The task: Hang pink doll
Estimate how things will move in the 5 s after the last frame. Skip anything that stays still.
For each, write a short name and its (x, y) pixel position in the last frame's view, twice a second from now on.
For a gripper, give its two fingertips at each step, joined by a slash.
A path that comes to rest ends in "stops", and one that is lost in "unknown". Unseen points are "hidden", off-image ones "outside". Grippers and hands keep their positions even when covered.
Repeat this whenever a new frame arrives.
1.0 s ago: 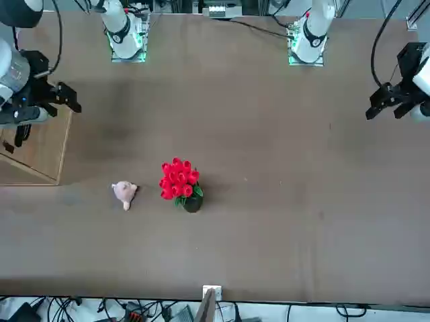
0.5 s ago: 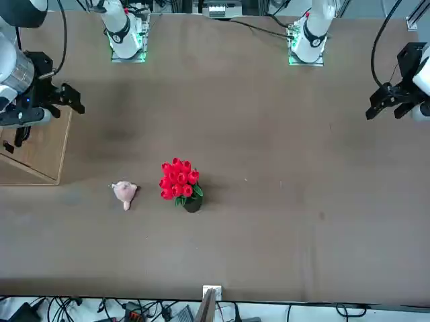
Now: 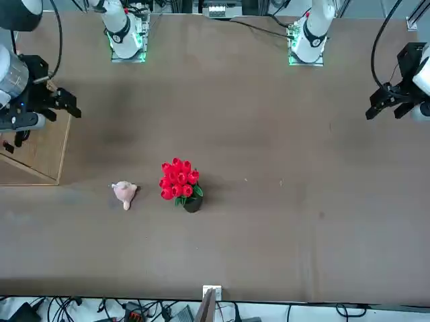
pink doll: (125, 193) (125, 193) (125, 193) (125, 193) (125, 193) (125, 193) (125, 193) (125, 194) (124, 193) (113, 187) (80, 177)
left gripper: (79, 116)/(54, 119) (83, 112)/(64, 112) (94, 127)/(83, 128) (109, 150)/(102, 160) (125, 167)/(121, 186) (133, 176)/(131, 199) (135, 178)/(133, 199) (136, 185)/(133, 197) (135, 187)/(132, 196) (123, 180)/(120, 189) (90, 169)/(87, 177)

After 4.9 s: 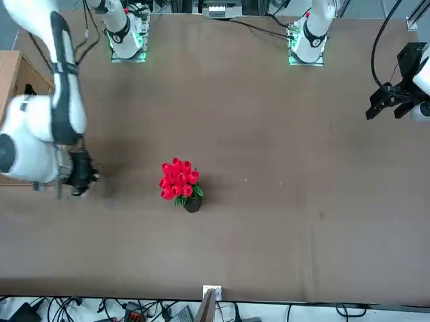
pink doll: (86, 180) (61, 171) (44, 163) (38, 159) (38, 158) (38, 157) (38, 157) (36, 162) stops
left gripper: (97, 173)/(93, 180) (72, 159)/(69, 167) (52, 150)/(51, 159) (46, 146)/(45, 155) (46, 146)/(44, 155) (45, 144)/(44, 154) (45, 144)/(44, 153) (45, 140)/(42, 158) (40, 124)/(47, 148) (49, 123)/(42, 139) (58, 122)/(38, 130)

